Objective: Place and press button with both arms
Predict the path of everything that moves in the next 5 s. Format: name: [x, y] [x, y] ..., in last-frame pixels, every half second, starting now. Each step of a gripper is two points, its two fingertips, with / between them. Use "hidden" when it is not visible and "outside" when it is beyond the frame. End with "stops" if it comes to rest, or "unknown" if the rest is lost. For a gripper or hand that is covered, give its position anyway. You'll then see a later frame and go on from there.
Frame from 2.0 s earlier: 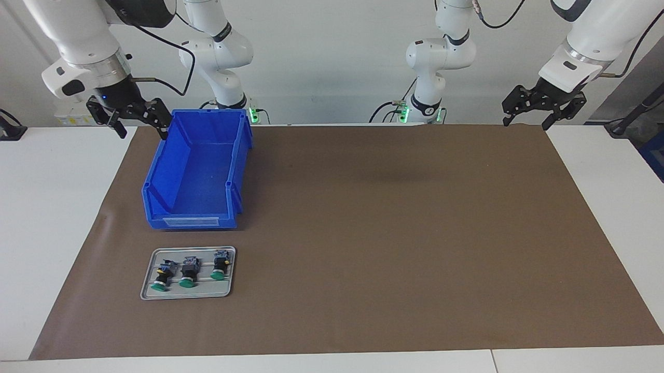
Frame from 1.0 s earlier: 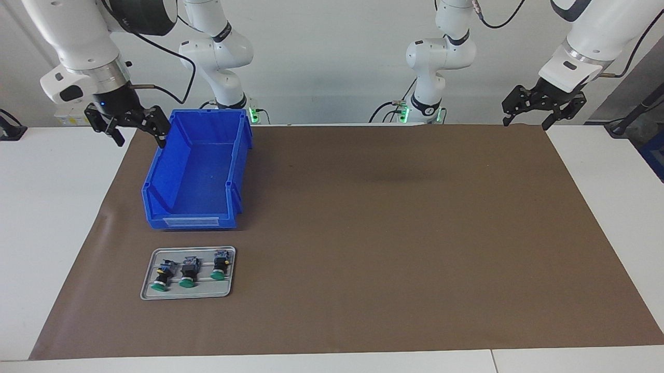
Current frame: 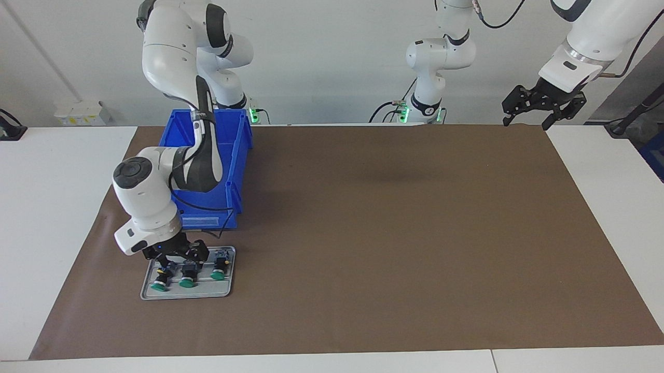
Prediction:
green-capped push button: [189, 271] [189, 271] [192, 270] [204, 264] [216, 258] [256, 242] [329, 214] [345, 214] stops
robot's right gripper: [167, 265]/[199, 267] [173, 269]/[205, 270] [181, 272]/[202, 273] [187, 271]/[200, 272] [188, 259]/[199, 265] [269, 236]/[274, 246] [330, 210]/[332, 221] [347, 212]/[347, 221] [345, 211]/[346, 222] [338, 205]/[343, 226] [279, 202]/[292, 222]

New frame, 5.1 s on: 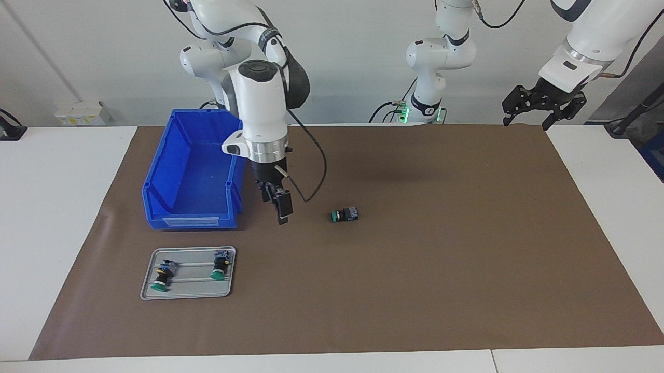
robot's left gripper: [508, 123]/[545, 126] [507, 120]/[543, 123] [502, 110]/[537, 114] [481, 136]/[521, 145] [423, 151]/[455, 169] [371, 172]/[390, 196] [351, 179]/[363, 202] [336, 191]/[346, 214] [329, 201]/[339, 223] [328, 205]/[337, 226] [328, 209]/[338, 229]
robot's right gripper: [268, 202]/[283, 222] [186, 169]/[215, 182] [126, 155]/[160, 162] [112, 132]/[150, 138] [119, 131]/[157, 136] [120, 129]/[158, 134] [125, 129]/[163, 134] stops

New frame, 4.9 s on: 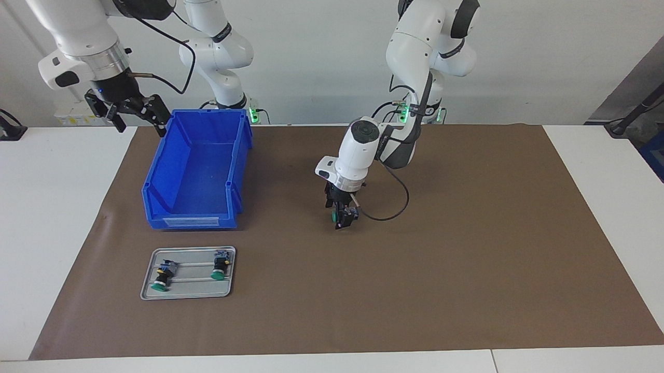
green-capped push button: [344, 214] [344, 214] [345, 214] [361, 214] [380, 216] [400, 219] [406, 218] [405, 214] [395, 209] [388, 205] [386, 201]
robot's left gripper: [328, 209]/[337, 228] [328, 210]/[338, 228] [331, 216]/[336, 226] [334, 216]/[340, 225] [368, 218]/[375, 228] [390, 218]/[397, 229] [396, 216]/[403, 227] [400, 213]/[408, 224] [386, 204]/[393, 215] [381, 201]/[388, 212] [377, 193]/[384, 203]

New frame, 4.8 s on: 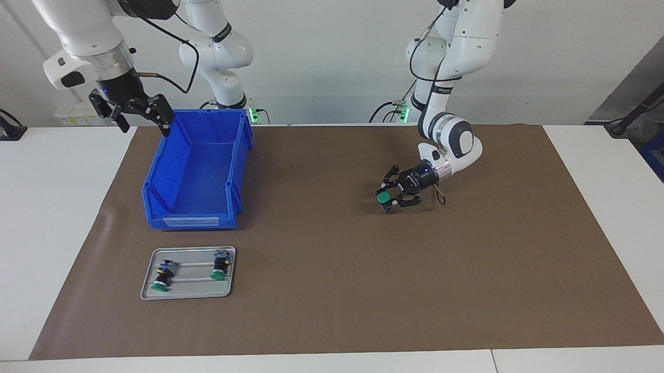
robot's left gripper: [378, 196]/[385, 207] [377, 190]/[384, 200] [383, 192]/[390, 202] [387, 194]/[394, 204] [383, 192]/[391, 202] [372, 189]/[379, 199] [371, 184]/[378, 194] [374, 187]/[382, 198] [374, 186]/[384, 199] [378, 186]/[390, 201] [387, 182]/[398, 198]

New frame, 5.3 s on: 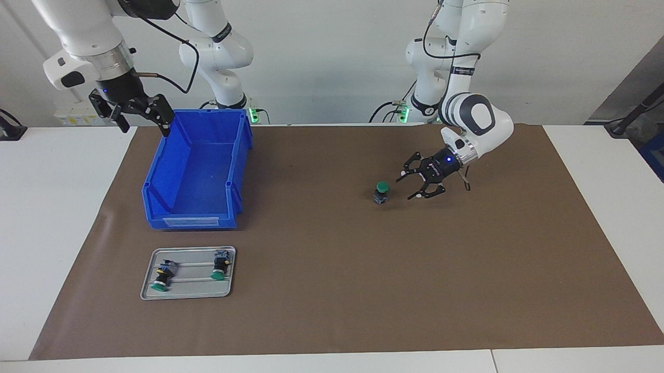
robot's left gripper: [397, 183]/[408, 199] [415, 186]/[427, 201] [425, 183]/[438, 197] [425, 175]/[439, 186] [415, 177]/[415, 177] [395, 176]/[395, 176] [386, 184]/[386, 184] [380, 188]/[380, 188] [380, 189]/[380, 189] [386, 185]/[391, 186] [414, 182]/[442, 186]

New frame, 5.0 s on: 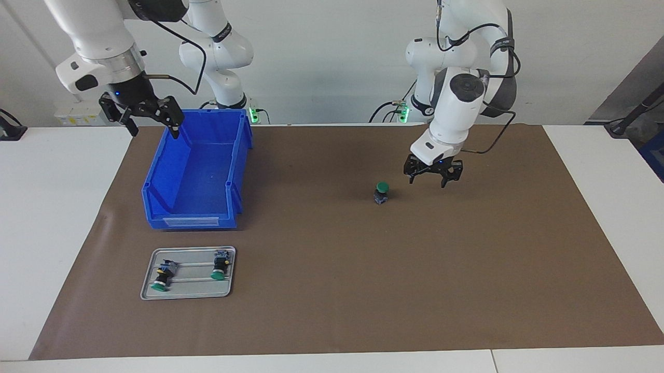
robot's left gripper: [413, 182]/[442, 186] [459, 174]/[493, 176] [479, 137]/[517, 139] [485, 129]/[522, 130] [489, 131]/[526, 132] [494, 130]/[531, 130] [501, 124]/[539, 124] stops
robot's right gripper: [137, 134]/[175, 136] [187, 144]/[224, 145] [278, 170]/[312, 170] [342, 183]/[373, 179] [368, 185]/[395, 177] [372, 194]/[396, 185] [370, 194]/[392, 186] [373, 195]/[388, 189] [376, 195]/[386, 191] [378, 195]/[386, 192] [361, 191]/[370, 189]

